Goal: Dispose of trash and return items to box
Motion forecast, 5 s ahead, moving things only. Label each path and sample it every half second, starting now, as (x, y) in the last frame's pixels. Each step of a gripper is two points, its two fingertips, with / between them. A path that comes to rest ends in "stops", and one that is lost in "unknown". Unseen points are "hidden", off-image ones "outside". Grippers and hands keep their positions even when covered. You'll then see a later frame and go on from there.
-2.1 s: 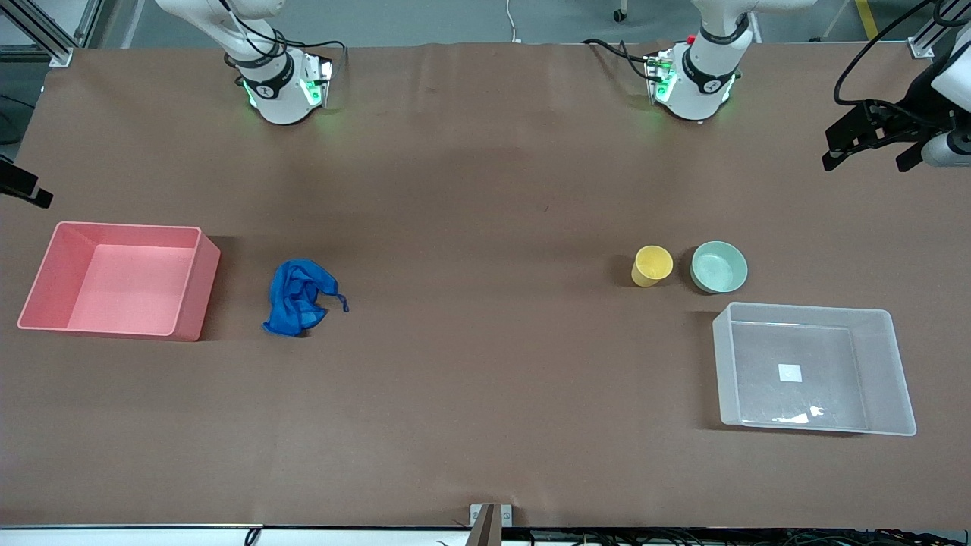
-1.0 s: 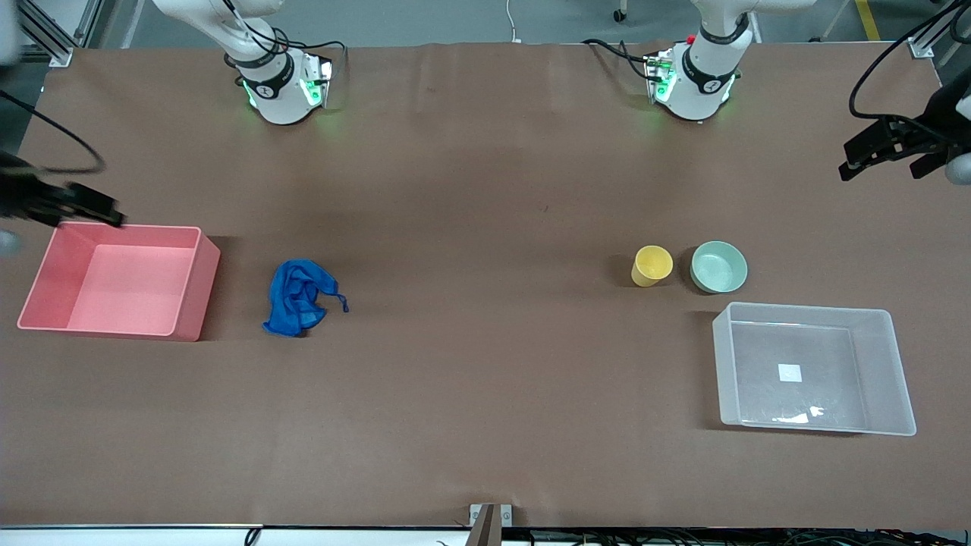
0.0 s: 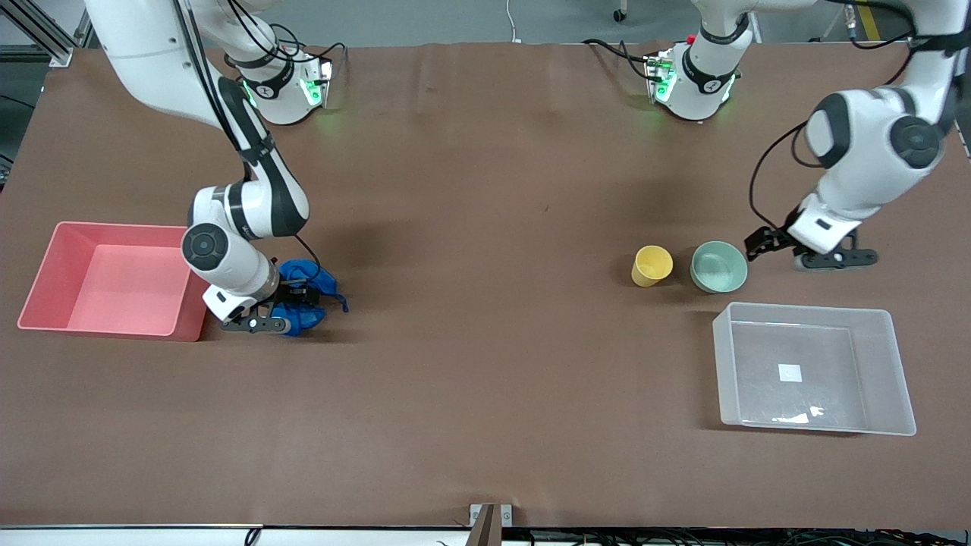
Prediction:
blue cloth: (300, 297) (300, 297) (299, 292) (225, 274) (131, 253) (102, 263) (128, 272) (144, 284) stops
mint green bowl: (719, 267) (719, 267) (717, 267) (741, 266) (773, 265) (791, 332) (778, 351) (773, 353) stops
robot's left gripper: (750, 258)/(793, 255) (724, 263)/(761, 261) (729, 270)/(744, 269) (753, 271)/(755, 271) (801, 267)/(803, 267) (814, 335)/(815, 335) (801, 351)/(803, 351) (796, 356)/(798, 356) (788, 363)/(809, 363) (815, 349)/(866, 352) (815, 246)/(874, 246)
robot's right gripper: (271, 304)/(310, 304) (278, 304)/(312, 304) (282, 295)/(292, 295) (230, 283)/(240, 284) (107, 257)/(118, 258) (81, 268)/(90, 267) (113, 279)/(123, 277) (80, 288)/(118, 283) (61, 263)/(110, 267) (21, 213)/(77, 225) (9, 214)/(71, 220)

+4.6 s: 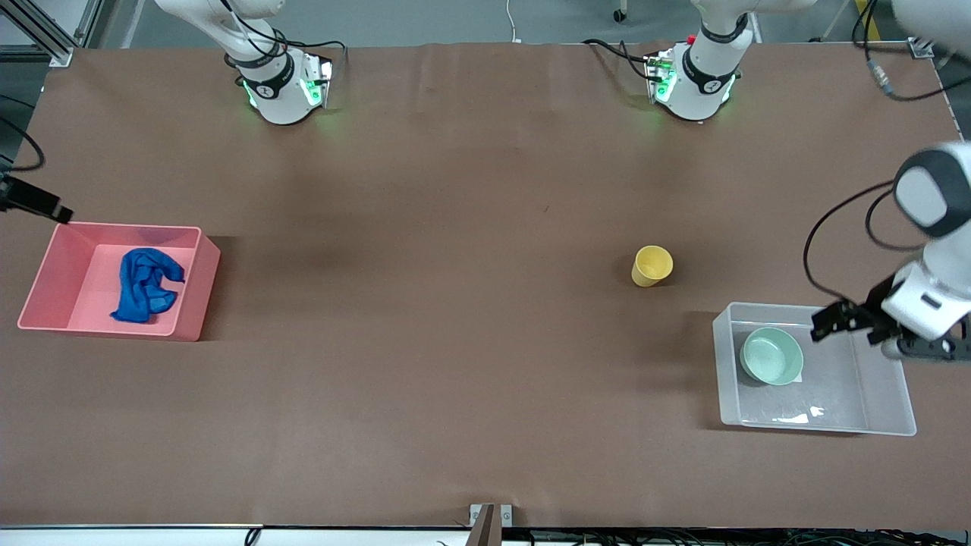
yellow cup: (652, 265) (652, 265) (652, 265) (652, 265) (652, 265) (652, 265) (654, 265) (683, 275) (748, 308) (786, 335) (784, 337)
robot's left gripper: (816, 338)/(868, 341) (816, 229)/(876, 230) (805, 166)/(867, 167) (726, 233)/(777, 236) (677, 267)/(719, 271) (652, 267)/(688, 272) (661, 268)/(670, 269) (681, 272)/(683, 272) (781, 310)/(782, 310) (811, 346)/(812, 346) (799, 343)/(801, 343)
robot's right gripper: (10, 206)/(67, 217) (9, 215)/(71, 221) outside/(59, 219) outside/(56, 218) stops

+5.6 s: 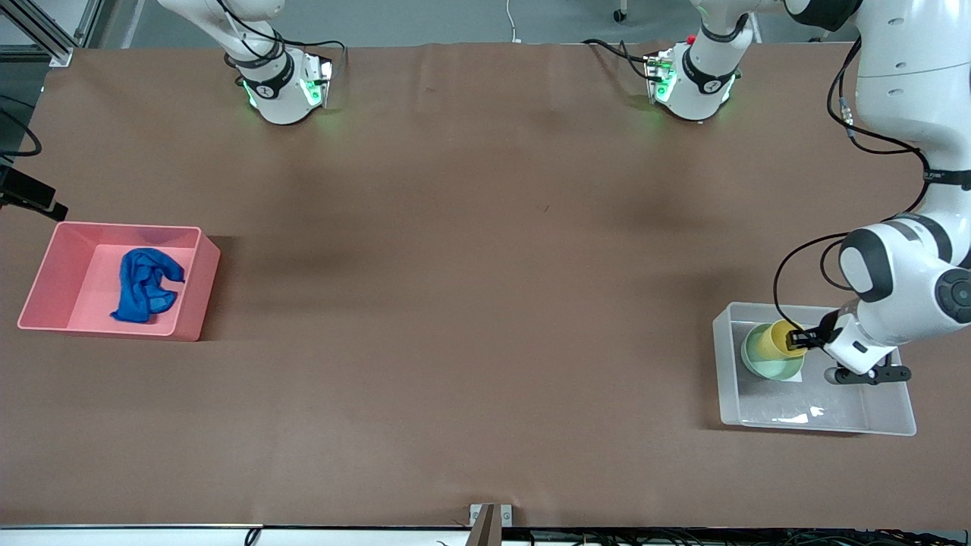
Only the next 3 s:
robot's left gripper: (790, 346)/(806, 345) (807, 339)/(854, 339) (808, 232)/(868, 234) (815, 165)/(879, 165) (837, 182)/(905, 182) stops

